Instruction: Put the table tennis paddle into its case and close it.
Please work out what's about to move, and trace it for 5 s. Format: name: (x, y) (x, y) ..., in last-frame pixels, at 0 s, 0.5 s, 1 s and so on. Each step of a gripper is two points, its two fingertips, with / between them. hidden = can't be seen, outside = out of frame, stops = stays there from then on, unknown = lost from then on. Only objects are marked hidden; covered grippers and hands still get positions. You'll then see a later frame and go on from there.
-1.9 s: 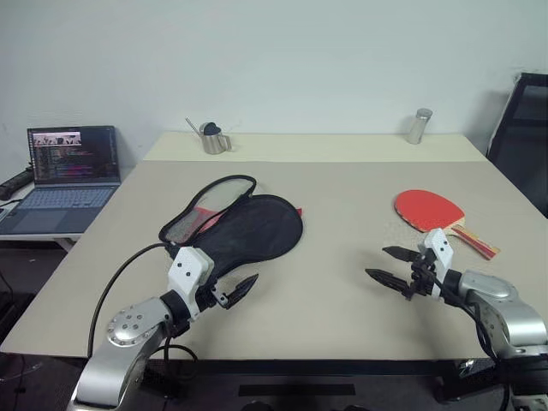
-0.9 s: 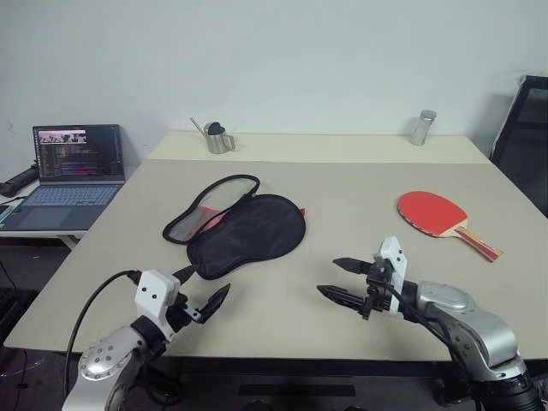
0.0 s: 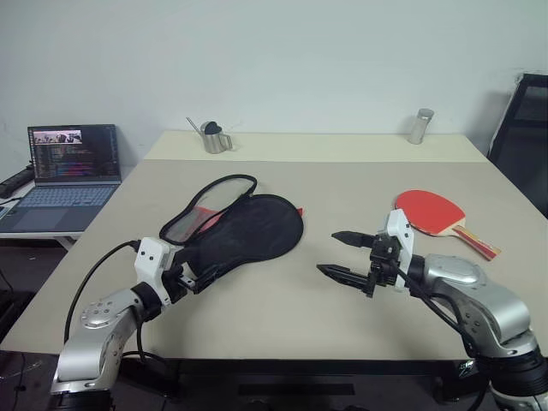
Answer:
red and black paddle case: (233, 226) (233, 226) (233, 226) (238, 227) (273, 230) (290, 226) (290, 223) (289, 220) (287, 219) (284, 220) (283, 220)
red table tennis paddle: (440, 219) (440, 219) (440, 219) (442, 220) (443, 220) (442, 220) (441, 220) (440, 219) (437, 218) (432, 216) (428, 214)
left gripper: (193, 249)/(223, 266) (186, 251)/(211, 260) (197, 247)/(214, 251) (206, 251)/(212, 254) (253, 256)/(256, 260) (264, 253)/(270, 262) (252, 254)/(263, 270) (240, 254)/(256, 278) (230, 229)/(249, 256) (230, 221)/(248, 248) (235, 212)/(251, 241)
right gripper: (330, 235)/(316, 265) (340, 230)/(331, 269) (339, 231)/(330, 270) (340, 233)/(330, 271) (339, 231)/(330, 269) (340, 229)/(328, 263) (343, 229)/(326, 256) (345, 229)/(325, 250) (334, 235)/(317, 250) (318, 237)/(307, 249) (313, 241)/(307, 250)

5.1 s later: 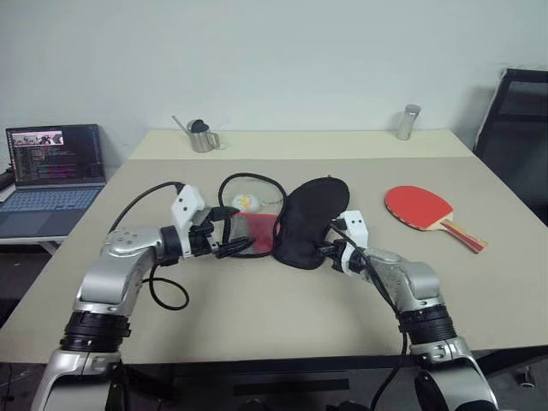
red and black paddle case: (284, 221) (306, 224) (313, 223) (313, 225) (315, 225) (314, 225) (313, 225) (311, 225) (301, 226) stops
red table tennis paddle: (429, 214) (426, 213) (426, 213) (425, 212) (426, 213) (425, 213) (424, 212) (422, 213) (404, 213) (400, 219) (402, 227)
white plush zipper charm: (246, 203) (253, 201) (263, 200) (264, 200) (266, 200) (265, 201) (264, 201) (262, 202) (252, 203) stops
left gripper: (241, 211)/(255, 240) (267, 205)/(283, 235) (274, 201)/(287, 231) (278, 201)/(291, 232) (281, 199)/(295, 229) (286, 195)/(300, 226) (290, 193)/(303, 224) (288, 192)/(302, 224) (285, 190)/(299, 223) (282, 191)/(297, 223) (280, 192)/(295, 224)
right gripper: (319, 245)/(315, 250) (351, 242)/(349, 246) (360, 242)/(358, 246) (366, 235)/(362, 239) (442, 195)/(416, 218) (454, 210)/(433, 231) (463, 222)/(446, 241) (460, 229)/(443, 245) (439, 232)/(419, 247) (429, 237)/(410, 250) (427, 247)/(413, 257)

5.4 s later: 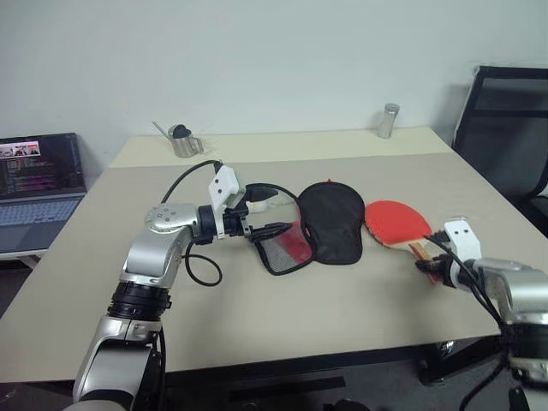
red table tennis paddle: (404, 235) (402, 243) (400, 246) (398, 246) (417, 239) (362, 213) (340, 209) (333, 210) stops
left gripper: (278, 193)/(293, 225) (280, 194)/(295, 227) (282, 195)/(297, 228) (281, 196)/(296, 229) (249, 200)/(267, 229) (240, 199)/(258, 228) (238, 196)/(257, 225) (239, 196)/(258, 225) (242, 196)/(261, 226) (222, 205)/(242, 231) (226, 222)/(244, 246)
right gripper: (426, 255)/(415, 264) (422, 265)/(410, 272) (416, 264)/(404, 271) (413, 263)/(401, 270) (432, 257)/(420, 263) (378, 234)/(367, 239) (355, 229)/(344, 233) (346, 228)/(334, 232) (344, 220)/(324, 224) (345, 204)/(322, 221) (348, 200)/(331, 226)

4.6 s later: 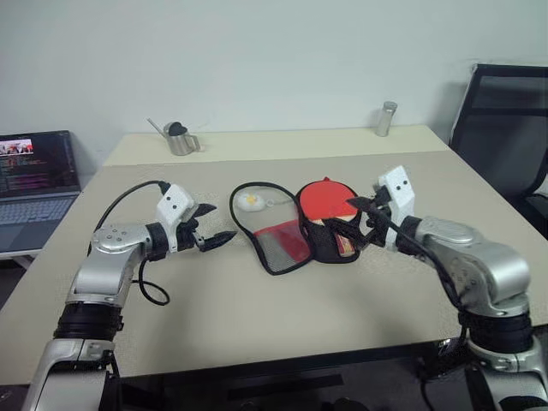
red and black paddle case: (299, 225) (303, 225) (309, 223) (320, 219) (338, 215) (340, 219) (338, 219) (332, 219) (326, 218) (309, 226) (284, 248)
red table tennis paddle: (330, 212) (335, 212) (340, 212) (341, 212) (341, 212) (340, 212) (339, 212) (333, 212) (327, 213) (309, 221) (283, 240)
white plush zipper charm: (250, 202) (255, 201) (260, 201) (262, 200) hidden hidden (260, 201) (255, 202) (251, 203) (242, 207) (234, 213)
left gripper: (217, 207)/(237, 232) (228, 226)/(246, 249) (250, 222)/(267, 242) (279, 210)/(295, 231) (317, 200)/(330, 227) (296, 194)/(309, 221) (260, 188)/(275, 213) (261, 185)/(278, 210) (259, 188)/(275, 214) (250, 207)/(264, 235) (245, 234)/(255, 266)
right gripper: (345, 200)/(322, 220) (348, 200)/(333, 227) (360, 194)/(342, 220) (380, 192)/(358, 218) (402, 205)/(378, 227) (398, 211)/(373, 226) (379, 216)/(355, 223) (362, 223)/(345, 223) (347, 227)/(337, 224) (324, 237)/(320, 233) (299, 257)/(295, 255)

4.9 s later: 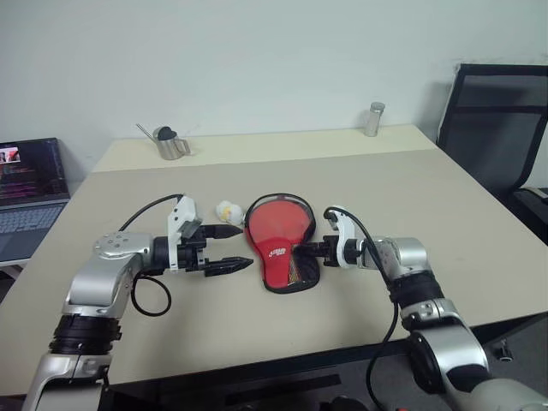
red and black paddle case: (282, 241) (292, 273) (299, 285) (302, 287) (303, 288) (305, 288) (306, 288) stops
red table tennis paddle: (281, 235) (292, 264) (298, 273) (300, 275) (301, 276) (303, 276) (305, 276) stops
white plush zipper charm: (230, 213) (253, 213) (255, 216) (254, 218) (254, 218) (256, 218) (258, 218) (268, 218) (263, 217) (264, 212) (265, 207)
left gripper: (244, 230)/(254, 261) (248, 250)/(256, 284) (251, 256)/(257, 291) (252, 256)/(257, 291) (245, 242)/(255, 271) (233, 219)/(253, 239) (235, 204)/(258, 212) (254, 216)/(273, 229) (257, 217)/(277, 230) (257, 212)/(273, 224) (257, 207)/(270, 217)
right gripper: (296, 251)/(293, 248) (308, 284)/(304, 280) (317, 295)/(313, 292) (322, 297)/(318, 294) (318, 283)/(307, 289) (306, 260)/(289, 284) (298, 257)/(279, 286) (294, 257)/(276, 286) (292, 255)/(274, 284) (296, 256)/(278, 283) (300, 257)/(281, 281)

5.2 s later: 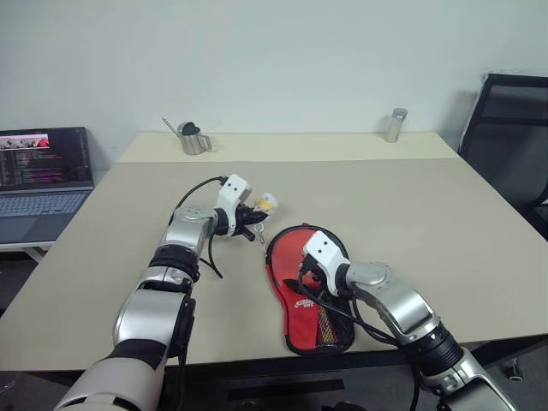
white plush zipper charm: (265, 205) (277, 199) (289, 192) (307, 197) (325, 202) (332, 201) (346, 203) (360, 207) (361, 221) (356, 227) (352, 226)
left gripper: (257, 205)/(268, 215) (271, 198)/(281, 207) (285, 190)/(295, 198) (304, 196)/(311, 204) (322, 201)/(328, 210) (329, 201)/(335, 209) (342, 203)/(348, 211) (356, 206)/(362, 215) (359, 214)/(369, 228) (348, 218)/(362, 238) (333, 217)/(347, 241)
right gripper: (301, 258)/(283, 280) (304, 257)/(284, 279) (307, 255)/(286, 276) (308, 255)/(287, 275) (310, 254)/(289, 274) (310, 256)/(289, 276) (309, 265)/(288, 285) (309, 265)/(288, 285) (307, 265)/(286, 286) (309, 262)/(288, 286) (314, 258)/(294, 284)

